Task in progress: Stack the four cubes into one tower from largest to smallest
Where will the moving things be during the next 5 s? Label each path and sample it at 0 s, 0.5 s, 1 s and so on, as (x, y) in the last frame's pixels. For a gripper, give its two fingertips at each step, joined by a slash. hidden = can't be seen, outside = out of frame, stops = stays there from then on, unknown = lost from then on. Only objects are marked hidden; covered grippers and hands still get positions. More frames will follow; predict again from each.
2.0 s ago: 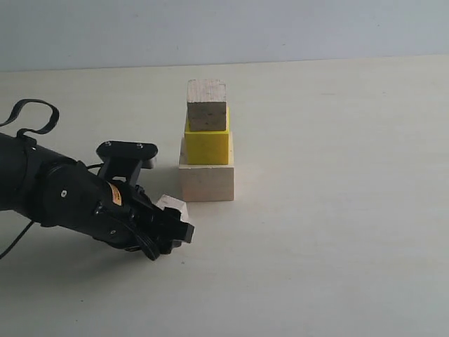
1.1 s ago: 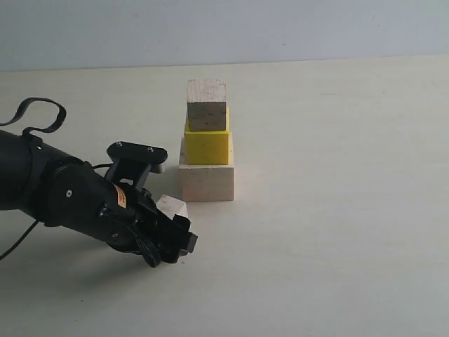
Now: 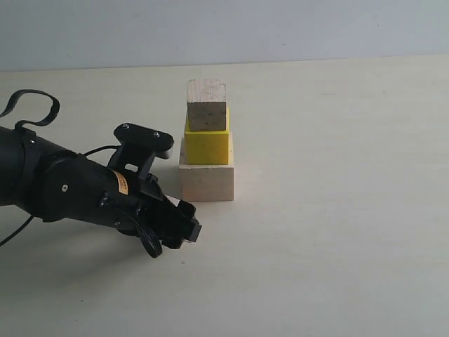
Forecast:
smallest pale wooden cube: (171, 213) (171, 213) (173, 217) (170, 219) (149, 208) (136, 167) (152, 81) (189, 63) (199, 59) (205, 63) (204, 67)
robot's left gripper: (152, 211)/(195, 230) (153, 207)/(196, 228) (153, 208)/(196, 229) (160, 215)/(185, 228) (138, 242)/(162, 258) (104, 175)/(134, 192) (125, 79)/(163, 83) (173, 67)/(212, 65) (182, 56)/(221, 52) (187, 65)/(225, 59) (187, 66)/(225, 59)
robot's right gripper: outside outside outside outside outside outside outside outside (443, 254)/(444, 253) stops

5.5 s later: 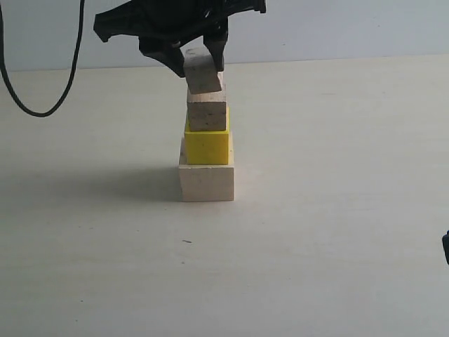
robot's left gripper: (184, 72)/(222, 66) (181, 70)/(218, 64) (182, 71)/(220, 66) (184, 78)/(221, 74) (184, 78)/(222, 74) (173, 80)/(235, 74) (177, 83)/(239, 75) (181, 86)/(243, 78) (186, 87)/(244, 79) stops

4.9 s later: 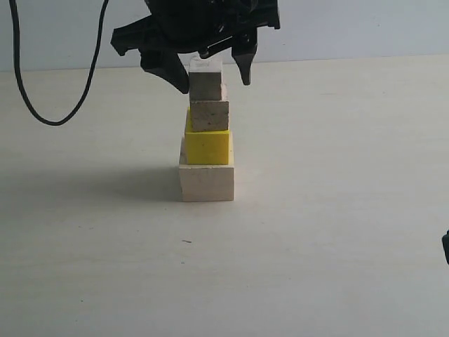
robot's left gripper: (189, 89)/(247, 81) (176, 56)/(238, 46) outside outside (6, 200)/(6, 200) (15, 201)/(16, 201) (4, 193)/(5, 193) outside outside outside outside
robot's right gripper: (443, 251)/(443, 251) (443, 251)/(443, 251) (443, 251)/(443, 251) (443, 250)/(443, 250) (431, 198)/(431, 198) stops

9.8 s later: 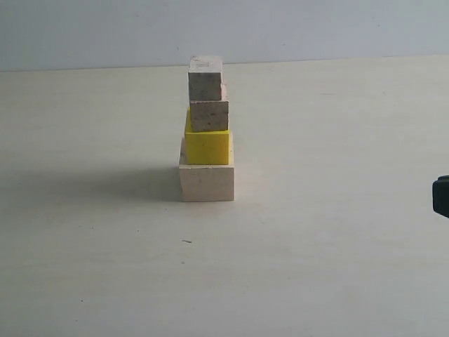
robot's right gripper: (429, 200)/(429, 200) (429, 200)/(429, 200) (429, 200)/(429, 200) (429, 200)/(429, 200) outside outside outside stops

